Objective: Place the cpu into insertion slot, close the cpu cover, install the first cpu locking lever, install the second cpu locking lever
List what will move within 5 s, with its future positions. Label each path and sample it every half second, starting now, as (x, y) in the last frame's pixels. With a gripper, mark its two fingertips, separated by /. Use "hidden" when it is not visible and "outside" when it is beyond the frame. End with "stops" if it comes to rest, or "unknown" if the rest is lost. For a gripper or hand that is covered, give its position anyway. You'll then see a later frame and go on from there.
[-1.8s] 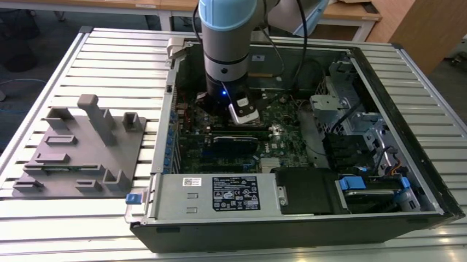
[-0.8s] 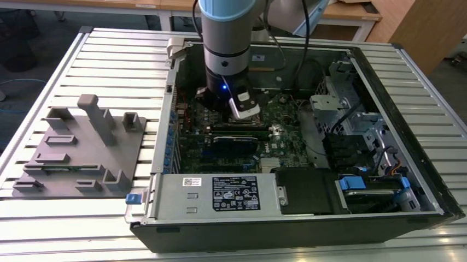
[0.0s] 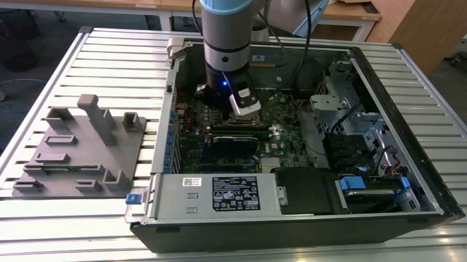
gripper: (227, 122)/(227, 122) (227, 122)/(227, 122) (229, 122)/(229, 122) (233, 122)/(233, 122) (236, 122)/(236, 122) (239, 122)/(239, 122) (241, 121)/(241, 121) (241, 119)/(241, 119) (241, 117)/(241, 117) stops

